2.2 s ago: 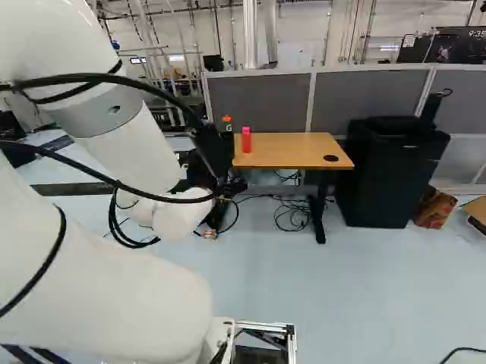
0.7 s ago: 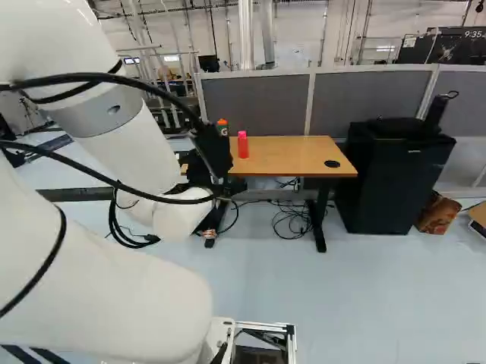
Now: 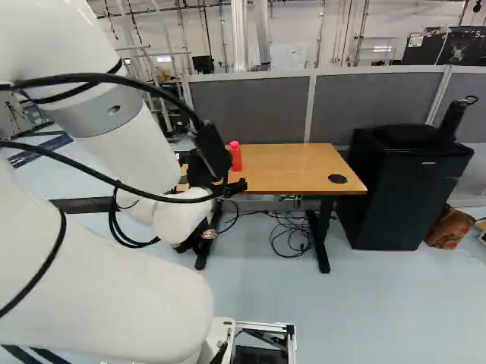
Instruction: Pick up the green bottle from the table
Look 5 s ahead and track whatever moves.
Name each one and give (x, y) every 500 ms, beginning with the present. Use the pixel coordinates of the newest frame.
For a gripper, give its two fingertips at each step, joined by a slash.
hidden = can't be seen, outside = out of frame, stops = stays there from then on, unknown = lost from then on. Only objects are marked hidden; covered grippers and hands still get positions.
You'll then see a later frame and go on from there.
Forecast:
black two-finger gripper: (181, 182)/(245, 183) (181, 182)/(245, 183) (181, 182)/(245, 183) (183, 177)/(246, 178) (187, 168)/(246, 169) (193, 155)/(248, 156) (200, 148)/(249, 150) (204, 148)/(250, 150) (208, 149)/(251, 151) (211, 149)/(251, 152) (213, 149)/(251, 152)

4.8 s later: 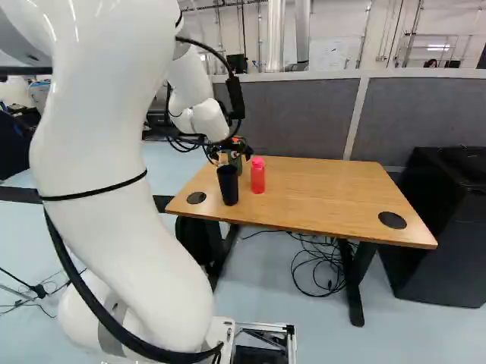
green bottle with orange cap: (235, 156) (235, 156) (235, 156) (235, 156) (235, 156) (236, 155) (236, 152) (234, 147) (231, 142) (228, 137) (222, 133)
black two-finger gripper: (213, 149)/(251, 152) (214, 149)/(251, 152) (216, 152)/(251, 155) (217, 154)/(251, 157) (220, 155)/(250, 158) (227, 155)/(245, 157) (226, 151)/(244, 154) (224, 147)/(243, 149) (221, 141)/(241, 144) (218, 136)/(239, 138) (211, 131)/(233, 133)

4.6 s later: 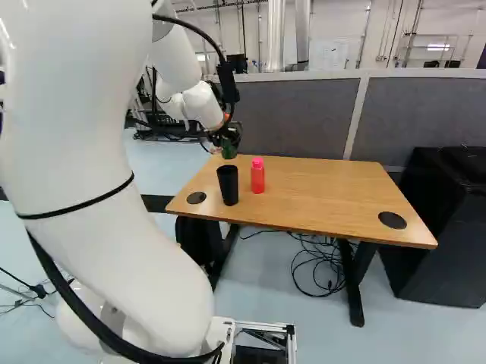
green bottle with orange cap: (228, 136) (221, 132) (213, 128) (210, 127) (210, 127) (210, 127) (210, 127) (211, 128) (212, 131) (214, 139) (217, 148)
black two-finger gripper: (217, 135)/(238, 137) (209, 130)/(232, 132) (201, 125)/(226, 128) (197, 125)/(224, 127) (197, 125)/(224, 127) (197, 125)/(224, 127) (197, 125)/(224, 127) (198, 126)/(224, 128) (199, 129)/(225, 131) (201, 137)/(228, 140) (204, 149)/(229, 151)

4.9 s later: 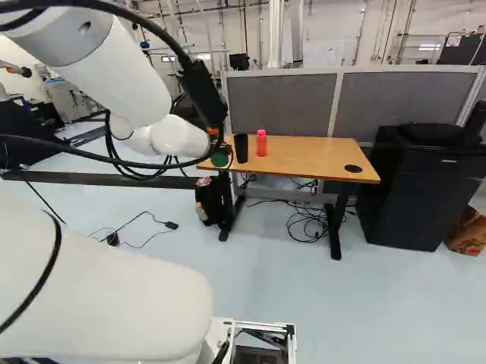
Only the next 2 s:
black two-finger gripper: (204, 146)/(229, 149) (204, 158)/(229, 160) (204, 170)/(229, 171) (202, 177)/(227, 179) (201, 180)/(226, 182)

